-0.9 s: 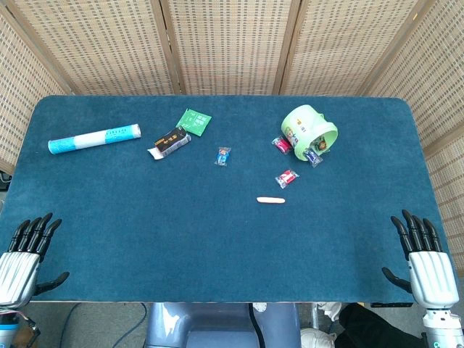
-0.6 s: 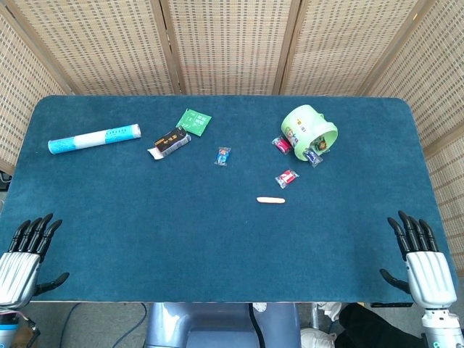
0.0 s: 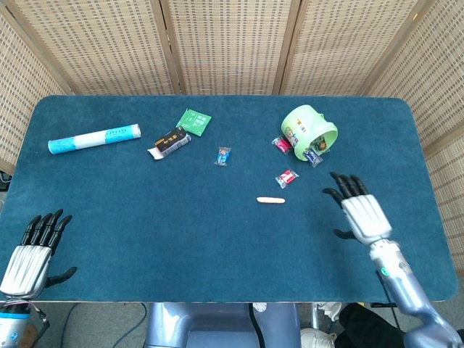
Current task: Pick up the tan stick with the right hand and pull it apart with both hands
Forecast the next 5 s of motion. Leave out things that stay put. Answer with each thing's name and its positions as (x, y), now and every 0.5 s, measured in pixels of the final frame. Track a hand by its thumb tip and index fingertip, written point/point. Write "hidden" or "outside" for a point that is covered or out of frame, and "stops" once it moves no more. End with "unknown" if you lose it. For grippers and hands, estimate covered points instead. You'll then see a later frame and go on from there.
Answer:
tan stick: (270, 200) (270, 200) (270, 200) (270, 200) (270, 200) (271, 202) (265, 206) (241, 210) (200, 210) (184, 214) (186, 215)
left robot hand: (76, 268)/(71, 216) (75, 262)/(70, 210) (77, 261)/(72, 210) (76, 261)/(70, 210) (77, 262)/(71, 211) (77, 262)/(72, 211) (78, 259)/(74, 208) (84, 241)/(88, 192) (117, 217)/(134, 171) (164, 221)/(183, 194) (179, 224)/(195, 202)
right robot hand: (334, 231)/(323, 191) (280, 207)/(273, 186) (276, 207)/(271, 194) (276, 205)/(273, 196) (276, 205)/(274, 197) (277, 205)/(275, 198) (272, 207)/(269, 200) (248, 213)/(246, 205) (207, 214)/(204, 206) (191, 217)/(188, 210) (193, 218)/(191, 210)

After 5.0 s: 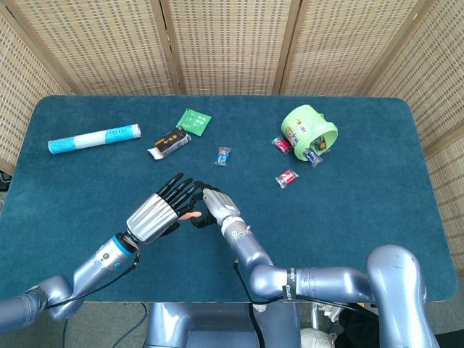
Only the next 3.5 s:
tan stick: (186, 215) (188, 216) (189, 218) (191, 219) (194, 219) (197, 216) (193, 206) (186, 197)
left robot hand: (179, 224)/(195, 202) (181, 221)/(193, 207) (184, 222)/(193, 210) (187, 223)/(195, 211) (189, 224)/(195, 215) (188, 221)/(191, 212) (169, 206)/(173, 198) (142, 191)/(146, 183)
right robot hand: (193, 218)/(191, 210) (195, 218)/(194, 210) (195, 221)/(194, 212) (197, 221)/(196, 213) (200, 221)/(198, 213) (204, 219)/(202, 211) (212, 214)/(211, 206) (225, 210)/(225, 202)

